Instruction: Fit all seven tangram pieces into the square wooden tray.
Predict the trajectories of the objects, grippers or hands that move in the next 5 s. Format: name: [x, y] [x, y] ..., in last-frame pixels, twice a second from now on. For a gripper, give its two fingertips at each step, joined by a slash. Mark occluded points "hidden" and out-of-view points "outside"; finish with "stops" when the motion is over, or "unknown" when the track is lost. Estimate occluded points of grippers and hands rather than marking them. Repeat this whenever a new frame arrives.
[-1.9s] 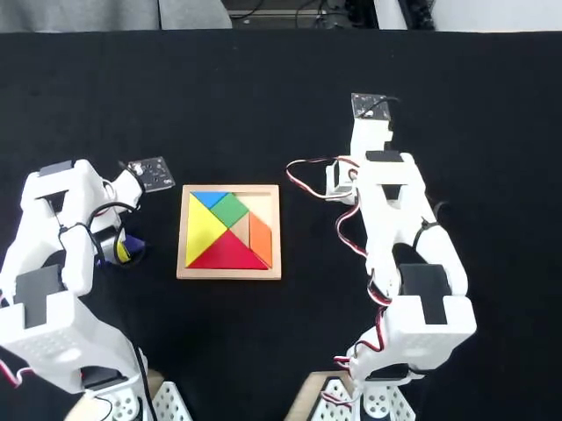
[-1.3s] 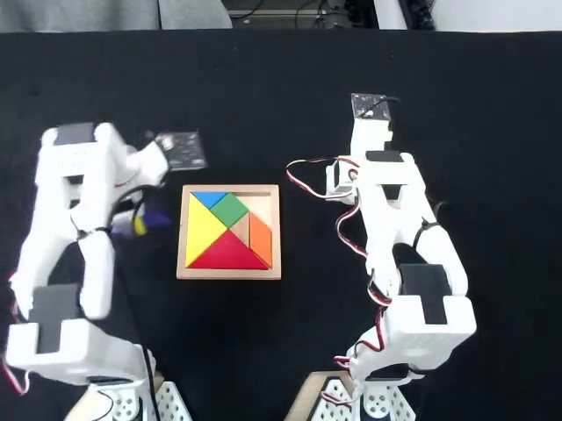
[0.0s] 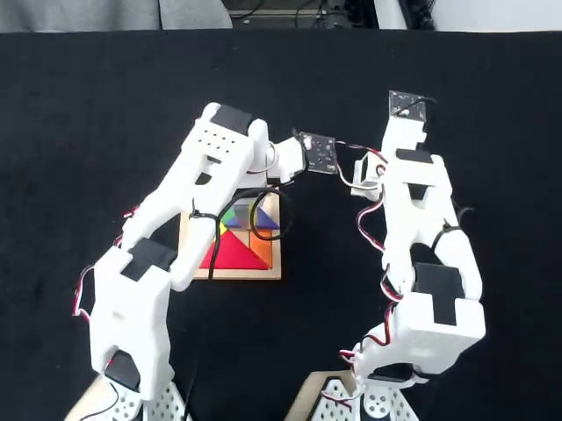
purple triangle tangram piece: [252, 218] [252, 218] [252, 218] hidden hidden hidden [262, 213] [262, 210] [261, 206] [258, 205] [254, 205]
left gripper: [243, 225]/[255, 224] [153, 156]/[165, 151] [77, 163]/[90, 161] [64, 266]/[76, 261] [73, 281]/[84, 276] [74, 281]/[86, 276] [76, 281]/[87, 276] [76, 281]/[87, 276] [76, 281]/[87, 276] [78, 276]/[90, 271] [82, 270]/[93, 266]
right gripper: [383, 189]/[394, 192] [362, 190]/[375, 191] [292, 201]/[309, 193] [238, 231]/[258, 216] [245, 224]/[259, 212] [253, 220]/[266, 210] [260, 216]/[273, 207] [268, 210]/[279, 203] [275, 204]/[285, 199] [275, 201]/[285, 196] [274, 198]/[283, 194]

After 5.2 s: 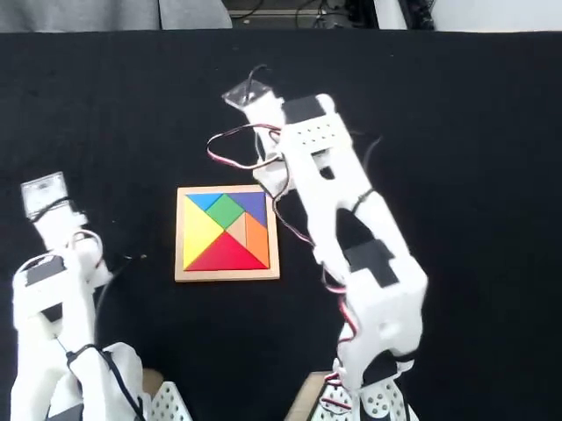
left gripper: [83, 268]/[95, 263] [88, 186]/[100, 181] [87, 172]/[98, 168] [85, 174]/[94, 173] [83, 177]/[90, 177] [101, 222]/[109, 222] [115, 269]/[126, 269] [117, 280]/[128, 280] stops
right gripper: [273, 197]/[283, 193] [370, 152]/[382, 150] [387, 153]/[398, 151] [383, 165]/[394, 164] [380, 177]/[390, 177] [373, 235]/[383, 234] [367, 276]/[378, 275] stops

